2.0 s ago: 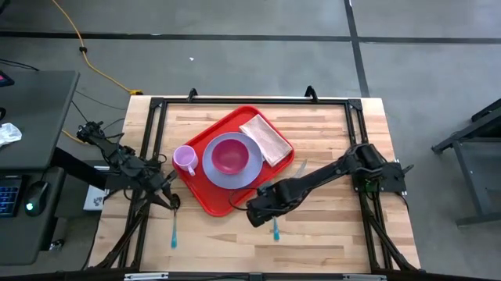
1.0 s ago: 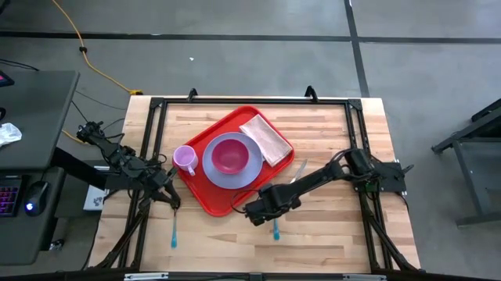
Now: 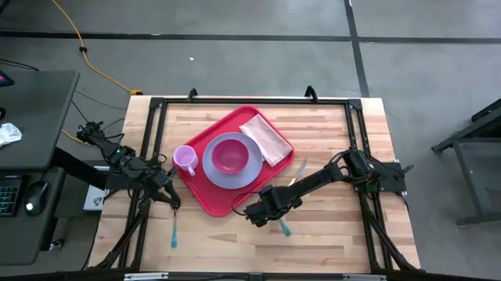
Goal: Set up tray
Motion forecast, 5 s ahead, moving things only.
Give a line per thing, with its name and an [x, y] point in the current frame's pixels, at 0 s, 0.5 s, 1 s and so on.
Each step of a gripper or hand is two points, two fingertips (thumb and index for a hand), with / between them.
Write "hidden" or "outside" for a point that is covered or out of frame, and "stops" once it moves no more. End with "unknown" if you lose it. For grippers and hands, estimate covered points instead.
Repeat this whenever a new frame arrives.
fork with teal handle: [278, 216] [280, 208] [282, 199] [284, 186] [280, 156] [272, 137] [267, 131] [265, 136] [266, 139] stops
robot's left gripper: [179, 200]/[175, 205] [179, 200]/[175, 205] [180, 200]/[176, 205] [180, 200]/[176, 204] [182, 196]/[179, 201] [185, 193]/[182, 197] stops
robot's right gripper: [275, 211]/[275, 211] [274, 211]/[274, 211] [280, 205]/[280, 205] [282, 182]/[282, 182] [279, 154]/[279, 154] [270, 133]/[270, 133] [264, 130]/[264, 130] [262, 136]/[262, 136] [264, 138]/[264, 138] stops

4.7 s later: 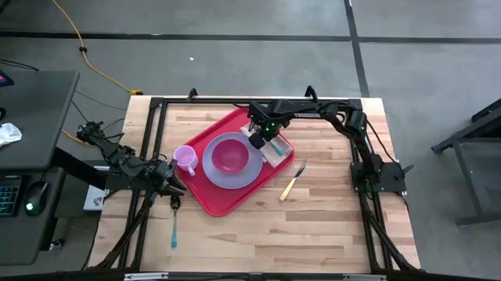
robot's left gripper: [186, 190]/[183, 195] [186, 190]/[183, 195] [185, 191]/[183, 196] [181, 199]/[177, 203] [176, 205]/[172, 209] [170, 215]/[165, 219] [165, 222]/[160, 226] [170, 219]/[166, 223] [174, 216]/[170, 220] [179, 212]/[176, 216] [184, 205]/[181, 209]
robot's right gripper: [265, 139]/[265, 139] [264, 140]/[266, 139] [264, 139]/[265, 138] [261, 138]/[262, 137] [257, 147]/[258, 146] [252, 160]/[253, 160] [258, 181]/[258, 181] [274, 183]/[275, 182] [297, 165]/[297, 165] [304, 167]/[304, 167] [310, 158]/[310, 158]

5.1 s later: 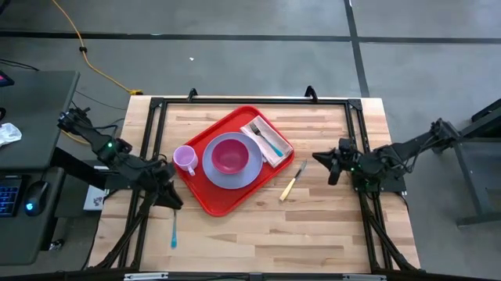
robot's left gripper: [183, 205]/[181, 208] [169, 208]/[172, 211] [170, 213]/[175, 214] [170, 220]/[175, 220] [172, 220]/[177, 219] stops
robot's right gripper: [312, 156]/[312, 156] [315, 150]/[315, 150] [316, 152]/[316, 152] [315, 159]/[315, 159] [315, 159]/[315, 159] [315, 163]/[315, 163] [315, 163]/[315, 163] [315, 164]/[315, 164] [325, 158]/[325, 158] [325, 160]/[325, 160] [318, 165]/[318, 165]

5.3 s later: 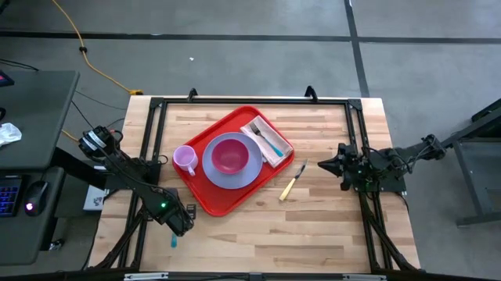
spoon with teal handle: [175, 221] [175, 221] [176, 221] [182, 225] [205, 218] [230, 207] [261, 193] [278, 174] [280, 158] [279, 153] [278, 151]
robot's left gripper: [173, 217]/[179, 216] [173, 217]/[178, 216] [175, 218]/[176, 218] [181, 221]/[181, 221] [196, 222]/[196, 222] [223, 205]/[223, 205] [261, 188]/[261, 188] [280, 171]/[280, 171] [280, 155]/[280, 155] [278, 148]/[278, 148] [276, 146]/[276, 146]
robot's right gripper: [318, 165]/[318, 165] [318, 166]/[318, 166] [318, 166]/[318, 166] [318, 166]/[318, 166] [318, 166]/[318, 166] [318, 168]/[318, 168] [317, 177]/[317, 177] [314, 185]/[314, 183] [305, 179]/[305, 175] [288, 171]/[290, 166] [278, 167]/[281, 161]

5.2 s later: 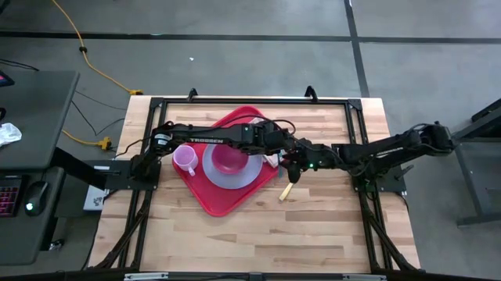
spoon with teal handle: [278, 150] [279, 148] [279, 148] [279, 144] [279, 141] [281, 138] [283, 136] stops
human hand: outside outside outside outside outside outside outside outside outside [3, 208]/[14, 198] [14, 197]/[30, 182]
robot's left gripper: [277, 146]/[277, 146] [278, 144]/[278, 144] [280, 143]/[280, 143] [283, 143]/[283, 143] [281, 139]/[281, 139] [285, 132]/[285, 132] [285, 132]/[285, 132] [286, 133]/[286, 133] [284, 134]/[287, 134] stops
robot's right gripper: [277, 163]/[281, 158] [277, 160]/[280, 156] [277, 161]/[279, 158] [279, 163]/[280, 160] [280, 157]/[282, 154] [282, 151]/[286, 148] [284, 149]/[286, 146] stops

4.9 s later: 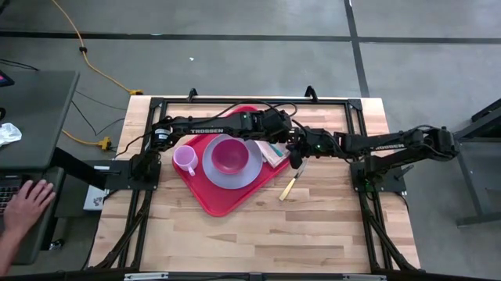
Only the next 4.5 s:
spoon with teal handle: [283, 133] [283, 132] [283, 125] [284, 120] [285, 116] [285, 114] [286, 113] [287, 111] [280, 116] [271, 122]
human hand: [14, 196]/[31, 181] [16, 199]/[29, 183] [17, 207]/[31, 190] [17, 207]/[30, 191] stops
robot's left gripper: [282, 136]/[286, 136] [276, 135]/[284, 135] [269, 128]/[278, 129] [248, 136]/[257, 138] [228, 133]/[237, 136] [230, 127]/[237, 133] [217, 116]/[226, 121] [218, 124]/[226, 129] [221, 133]/[227, 139] [217, 142]/[222, 148]
robot's right gripper: [285, 147]/[285, 147] [285, 146]/[285, 146] [287, 136]/[287, 135] [286, 123]/[286, 123] [289, 110]/[289, 110] [293, 108]/[293, 108] [295, 110]/[295, 110] [297, 105]/[297, 105] [292, 114]/[292, 114] [279, 118]/[279, 118]

